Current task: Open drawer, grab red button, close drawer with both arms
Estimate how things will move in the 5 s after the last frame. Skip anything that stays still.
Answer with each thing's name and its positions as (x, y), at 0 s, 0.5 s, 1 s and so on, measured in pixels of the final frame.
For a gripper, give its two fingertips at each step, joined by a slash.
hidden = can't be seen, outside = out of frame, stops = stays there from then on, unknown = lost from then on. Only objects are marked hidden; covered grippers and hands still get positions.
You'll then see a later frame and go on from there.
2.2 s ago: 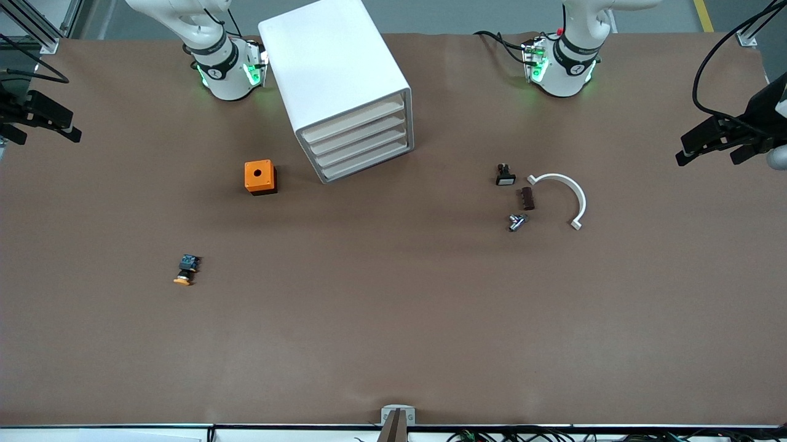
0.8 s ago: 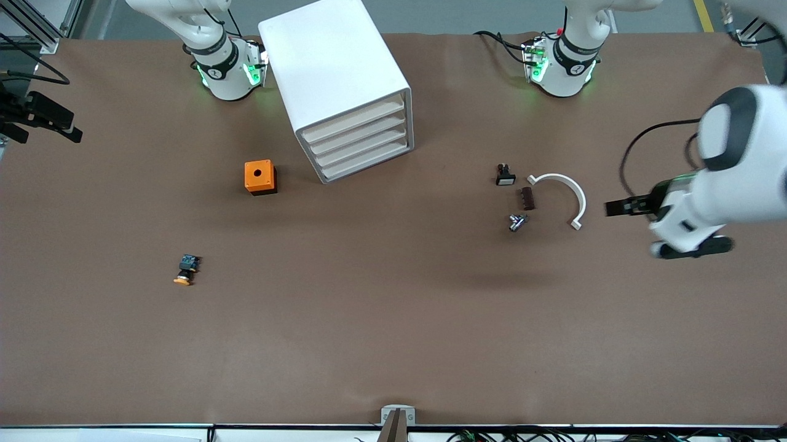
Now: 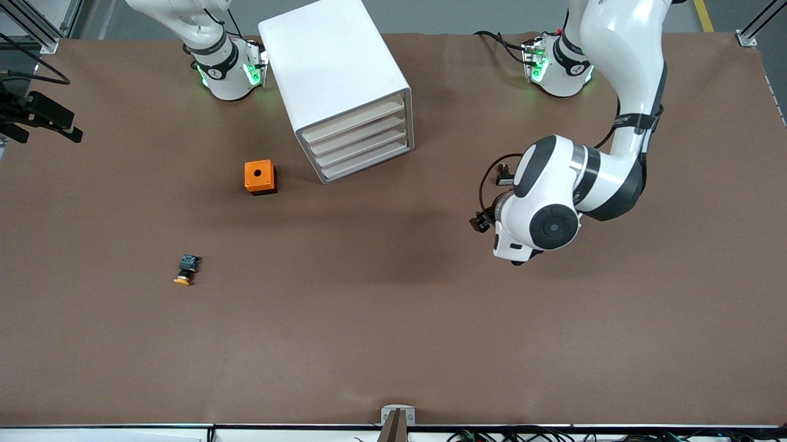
white drawer: (338, 88) (338, 88) (338, 88) (338, 88) (338, 88) (338, 88) (338, 88) (338, 88) (341, 95) (346, 106) (356, 124)
red button with black body: hidden hidden hidden hidden hidden hidden hidden hidden hidden (374, 127) (383, 140)
robot's left gripper: (482, 214)/(513, 194) (437, 209)/(455, 178) (409, 186)/(416, 154) (394, 165)/(394, 140) (391, 146)/(391, 131) (390, 138)/(389, 125) (386, 128)/(385, 117) (387, 117)/(386, 112) (389, 117)/(388, 115) (394, 126)/(394, 124) (405, 144)/(405, 142)
robot's right gripper: (30, 139)/(79, 138) (30, 139)/(79, 138) (28, 138)/(78, 138) (27, 138)/(78, 138) (30, 136)/(80, 135) (40, 145)/(88, 145) (62, 172)/(107, 173) (69, 183)/(113, 188) (146, 167)/(182, 188) (201, 158)/(234, 183) (252, 148)/(281, 175)

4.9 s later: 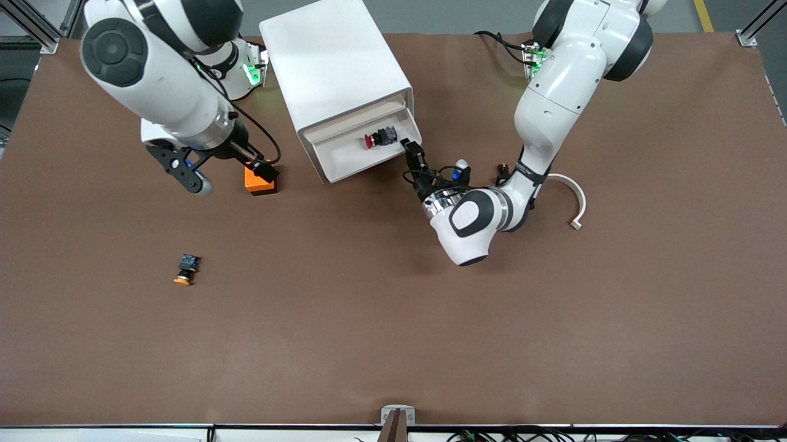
white drawer: (354, 122) (361, 136) (363, 142) (365, 148) stops
red button with black body: (381, 138) (389, 152) (390, 159) (391, 166) stops
robot's left gripper: (403, 140)/(403, 138) (411, 154)/(411, 152) (421, 169)/(421, 164) (423, 195)/(434, 171) (435, 225)/(456, 196) (449, 258)/(473, 232) (457, 275)/(485, 253) (450, 276)/(481, 257) stops
robot's right gripper: (243, 148)/(273, 175) (296, 145)/(322, 173) (337, 130)/(360, 158) (367, 133)/(387, 161) (381, 139)/(399, 167) (386, 143)/(404, 170) (388, 147)/(405, 174) stops

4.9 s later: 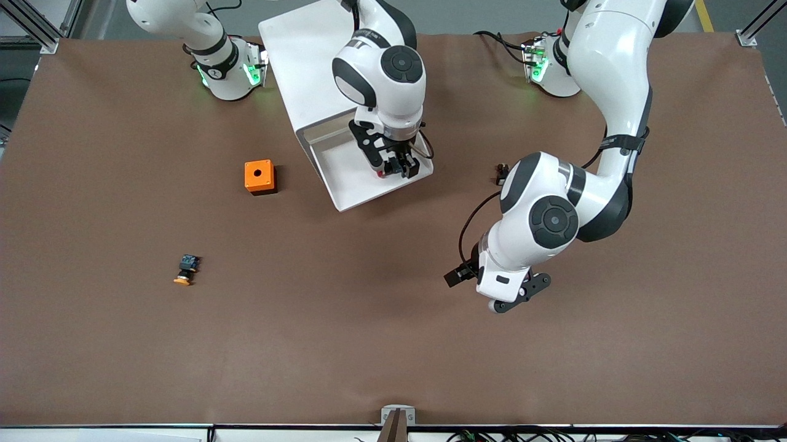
white drawer: (365, 149) (365, 149) (365, 149) (365, 149) (365, 149) (365, 149) (365, 148) (364, 146) (358, 133) (350, 117) (342, 99)
red button with black body: (391, 167) (391, 167) (391, 168) (384, 169) (335, 202) (286, 236) (241, 262) (204, 276) (204, 278) (213, 277) (225, 274)
robot's left gripper: (452, 279)/(485, 261) (452, 281)/(484, 263) (452, 281)/(484, 263) (452, 281)/(484, 263) (439, 272)/(472, 256) (402, 243)/(436, 230) (380, 222)/(413, 213) (365, 208)/(398, 198) (352, 191)/(383, 180) (342, 175)/(373, 163) (336, 163)/(366, 151)
robot's right gripper: (390, 151)/(405, 175) (392, 154)/(404, 173) (394, 159)/(401, 171) (386, 158)/(394, 171) (343, 183)/(356, 193) (287, 221)/(302, 228) (236, 251)/(252, 254) (198, 266)/(214, 268) (193, 267)/(207, 269) (208, 266)/(221, 267) (222, 266)/(235, 266)

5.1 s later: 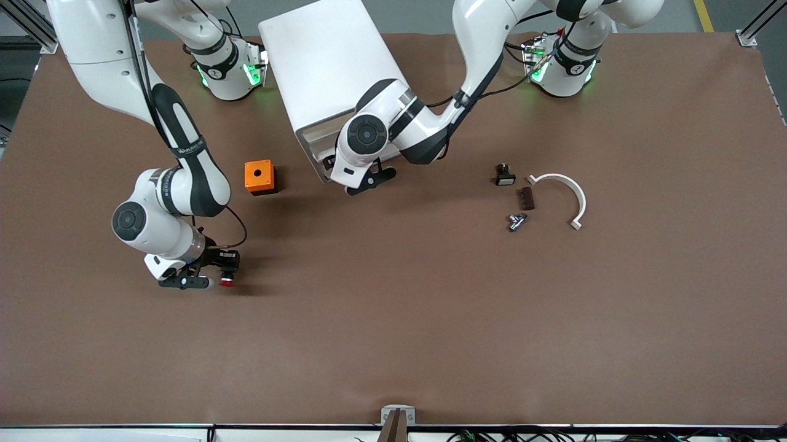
robot's left gripper: (335, 162)/(364, 149) (334, 158)/(362, 143) (333, 157)/(361, 142) (333, 166)/(363, 149) (363, 187)/(396, 167) (463, 155)/(502, 140) (598, 166)/(638, 156) (632, 183)/(678, 178) (630, 199)/(673, 195) (646, 192)/(690, 188) (659, 188)/(704, 184)
robot's right gripper: (222, 264)/(235, 265) (218, 263)/(232, 264) (218, 263)/(231, 264) (207, 261)/(237, 264) (200, 263)/(232, 265) (168, 250)/(203, 251) (100, 227)/(141, 227) (55, 205)/(101, 204) (53, 202)/(99, 200) (39, 200)/(88, 199) (32, 189)/(83, 188)

